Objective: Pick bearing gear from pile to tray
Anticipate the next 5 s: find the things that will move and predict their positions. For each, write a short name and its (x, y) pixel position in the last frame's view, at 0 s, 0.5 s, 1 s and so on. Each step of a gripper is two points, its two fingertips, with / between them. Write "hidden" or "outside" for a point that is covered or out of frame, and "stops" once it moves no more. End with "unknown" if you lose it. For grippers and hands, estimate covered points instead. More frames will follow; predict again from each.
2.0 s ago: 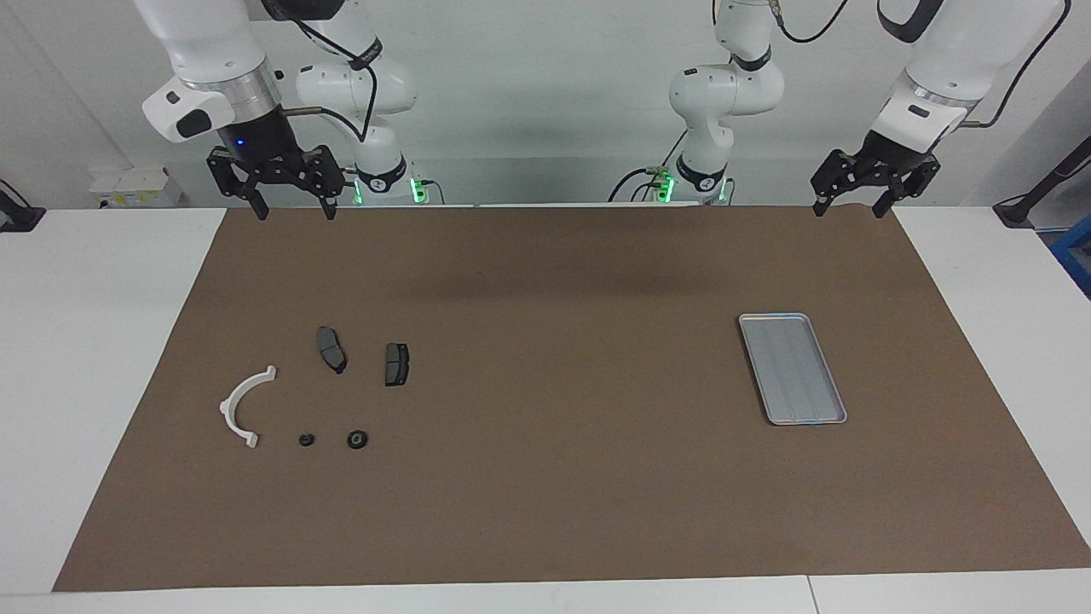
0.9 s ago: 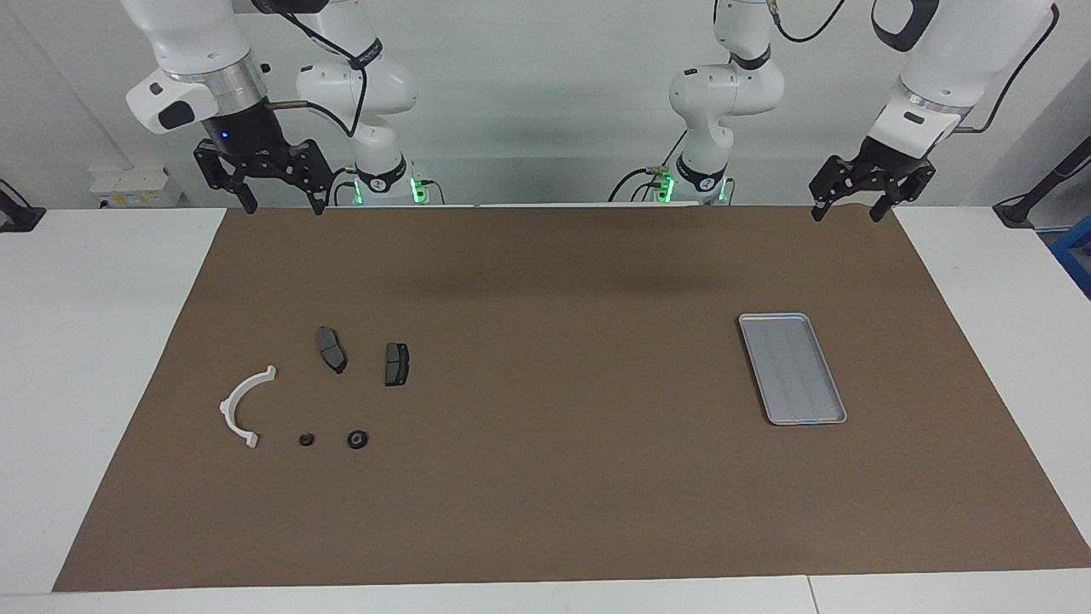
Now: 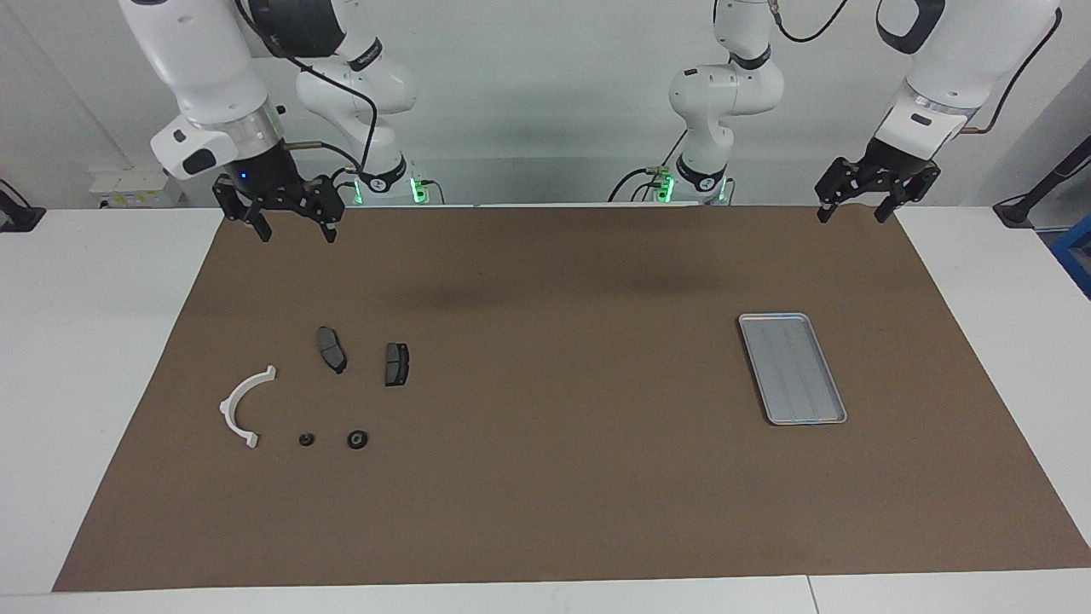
larger black bearing gear: (356, 440) (356, 440) (356, 440) (356, 440) (356, 440) (356, 440) (356, 440) (356, 440) (357, 431) (358, 400) (428, 343)
robot's right gripper: (271, 241)/(331, 242) (315, 338)/(369, 341) (336, 399)/(388, 401) (331, 430)/(379, 436) (331, 435)/(378, 445) (332, 441)/(373, 451) (343, 448)/(361, 453) (343, 448)/(361, 453) (342, 441)/(360, 446) (334, 418)/(353, 423) (405, 344)/(426, 349)

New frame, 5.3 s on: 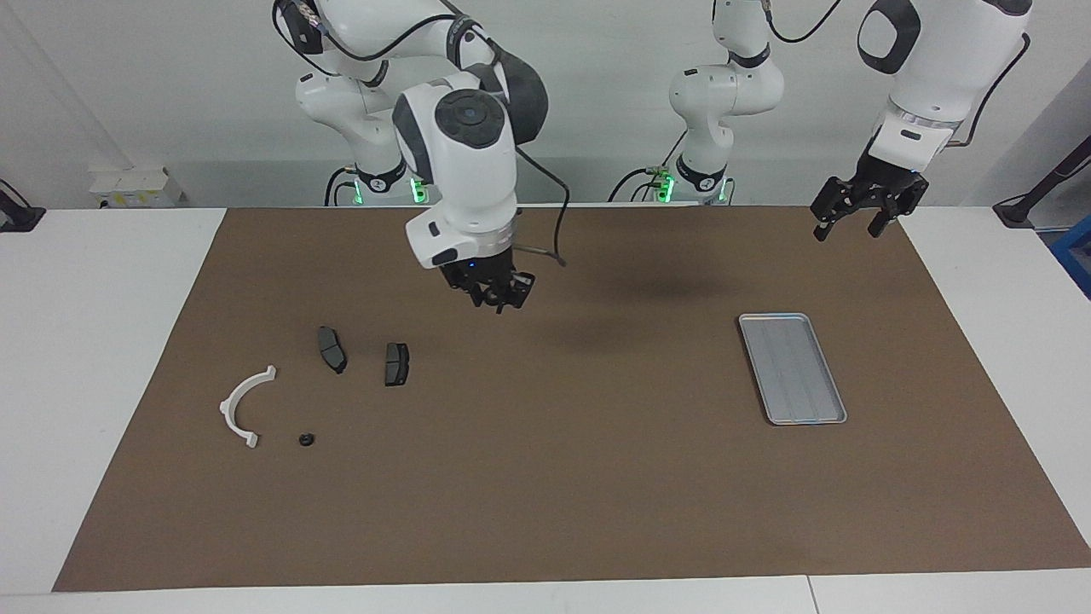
larger black bearing gear: (496, 302) (581, 278) (605, 306) (608, 333) (605, 346) stops
robot's left gripper: (823, 237)/(873, 233) (823, 237)/(873, 233) (820, 242)/(869, 238) (816, 247)/(865, 243) (814, 249)/(862, 244) (811, 250)/(859, 245) (800, 257)/(849, 252) (705, 333)/(752, 325) (649, 379)/(693, 366) (613, 373)/(655, 360) (593, 355)/(634, 342)
robot's right gripper: (475, 307)/(495, 313) (566, 281)/(584, 289) (591, 308)/(607, 316) (597, 340)/(612, 348) (593, 352)/(608, 359) (574, 335)/(609, 354) (433, 342)/(486, 358) (276, 401)/(330, 405) (269, 416)/(320, 421) (282, 427)/(328, 436) (284, 436)/(328, 445)

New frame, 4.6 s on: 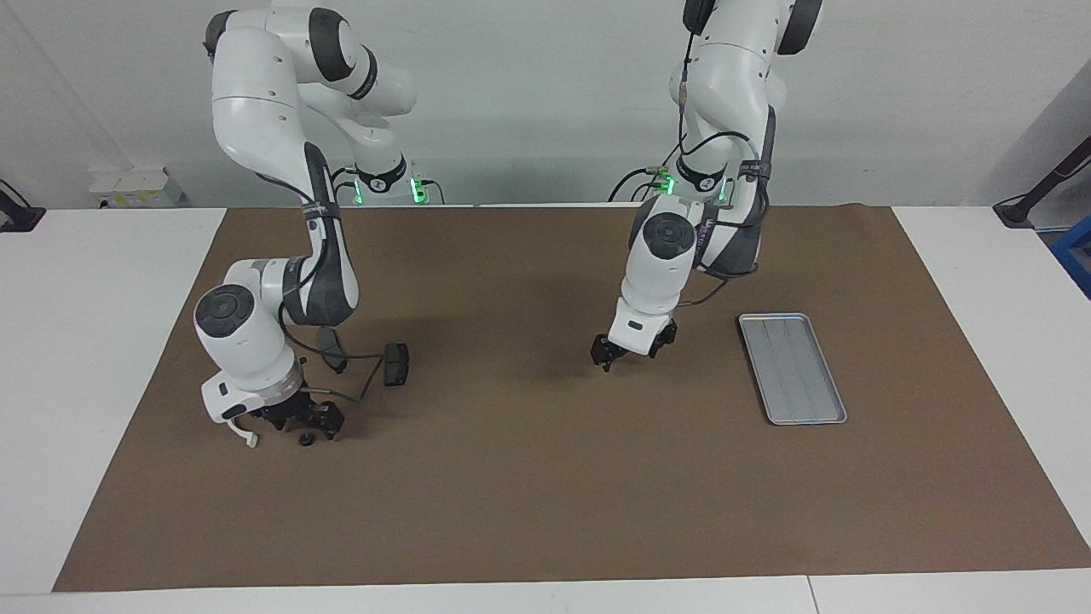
larger black bearing gear: (603, 346) (603, 346) (603, 346) (603, 346) (603, 346) (603, 346) (603, 346) (685, 341) (809, 325) (828, 304) (800, 316)
smaller black bearing gear: (307, 440) (307, 440) (307, 440) (307, 440) (307, 440) (299, 414) (295, 336) (305, 261) (347, 229) (465, 227) (561, 278)
robot's left gripper: (606, 368)/(648, 356) (593, 353)/(633, 341) (594, 353)/(634, 341) (586, 353)/(626, 341) (580, 349)/(621, 338) (582, 350)/(620, 339) (592, 350)/(609, 345) (639, 361)/(655, 357) (840, 314)/(858, 309) (824, 308)/(841, 304) (794, 318)/(810, 315)
robot's right gripper: (283, 427)/(330, 436) (283, 437)/(328, 446) (286, 439)/(324, 448) (291, 439)/(319, 446) (300, 442)/(311, 445) (291, 420)/(303, 423) (275, 339)/(290, 341) (302, 239)/(319, 240) (317, 230)/(334, 232) (458, 227)/(472, 230) (560, 279)/(572, 282)

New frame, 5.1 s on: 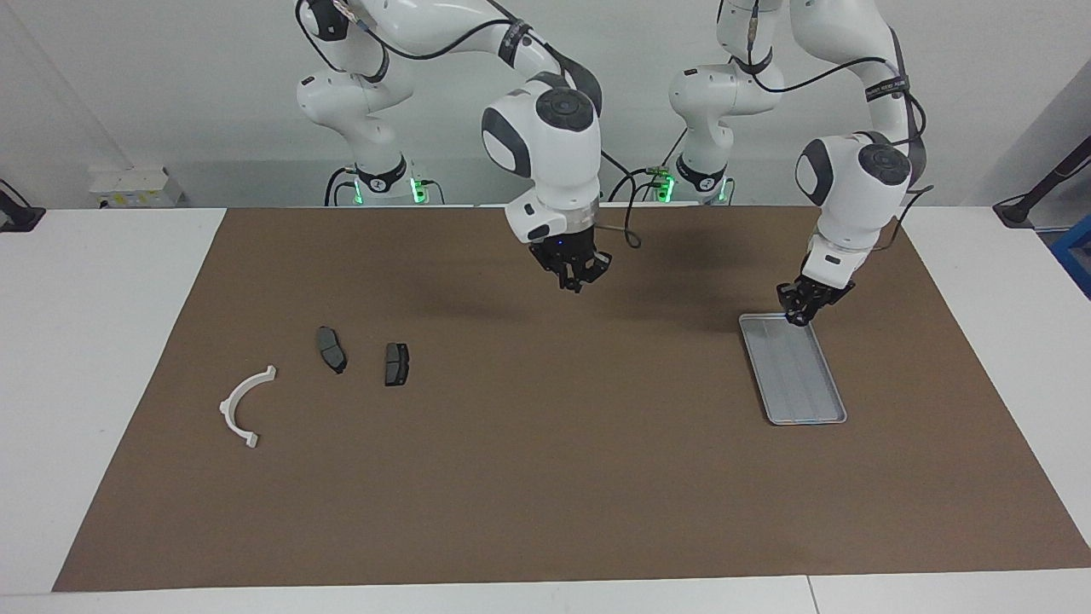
larger black bearing gear: (796, 317) (774, 328) stops
smaller black bearing gear: (573, 285) (580, 336) (580, 342) stops
robot's left gripper: (791, 320)/(807, 317) (767, 333)/(782, 330) (761, 333)/(776, 330) (757, 334)/(777, 330) (758, 336)/(801, 327) (657, 357)/(703, 349) (602, 384)/(643, 375) (574, 368)/(614, 360) (570, 361)/(608, 352) (557, 353)/(594, 345) (558, 351)/(594, 343)
robot's right gripper: (565, 287)/(577, 291) (575, 339)/(585, 343) (574, 350)/(585, 354) (558, 349)/(594, 364) (485, 359)/(531, 377) (392, 365)/(445, 372) (291, 319)/(352, 319) (250, 252)/(314, 250) (255, 224)/(318, 222) (256, 227)/(318, 224) (246, 234)/(309, 232)

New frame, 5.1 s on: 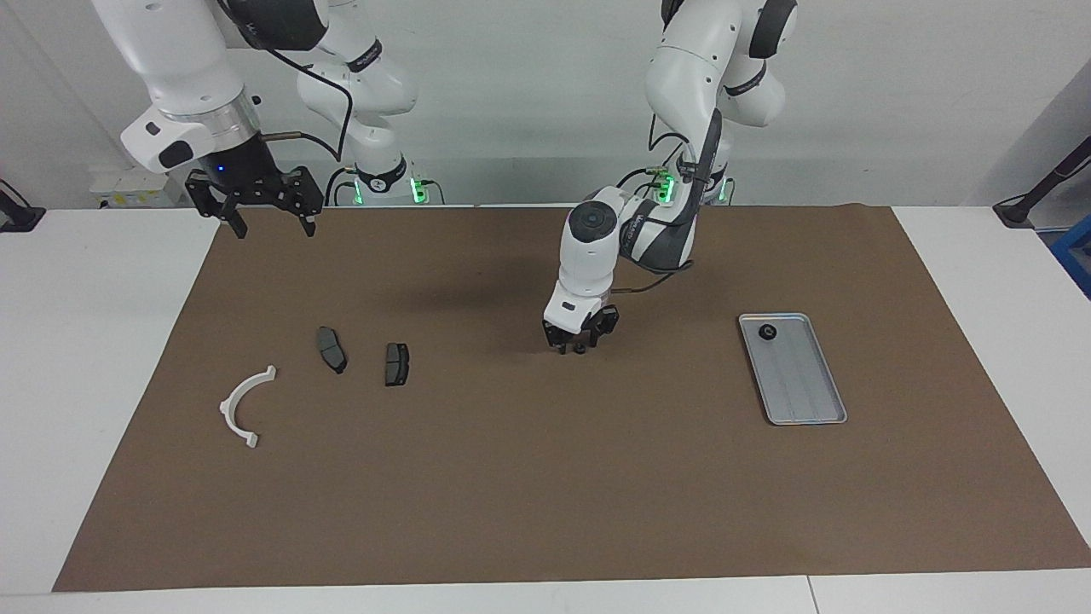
smaller black bearing gear: (580, 348) (584, 349) (677, 363) (845, 328) (828, 353) (805, 368) (789, 377) stops
robot's left gripper: (562, 352)/(591, 345) (575, 352)/(585, 349) (677, 368)/(688, 365) (848, 329)/(860, 326) (826, 355)/(838, 353) (801, 372)/(812, 370) (786, 379)/(797, 377) (775, 380)/(786, 378) (769, 380)/(795, 376) (793, 365)/(838, 357) (849, 309)/(899, 300)

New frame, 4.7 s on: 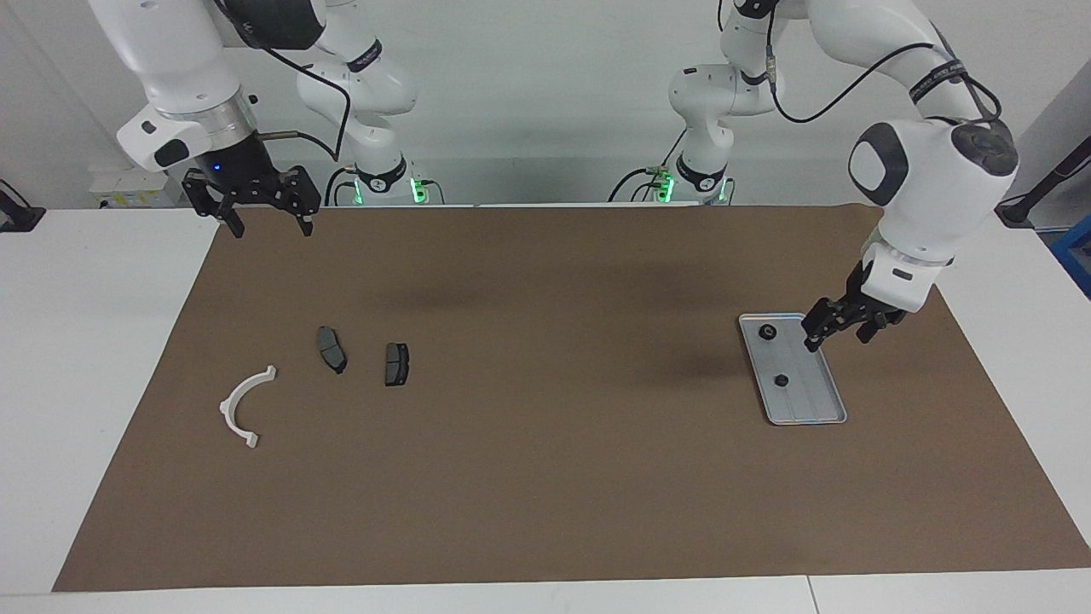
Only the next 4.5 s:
robot's left gripper: (814, 347)/(861, 339) (888, 251)/(941, 244) (910, 207)/(961, 200) (827, 227)/(881, 225) (821, 225)/(876, 223) (804, 222)/(860, 221) (816, 227)/(873, 226) (811, 223)/(867, 222) (796, 227)/(851, 227) (793, 227)/(848, 226)

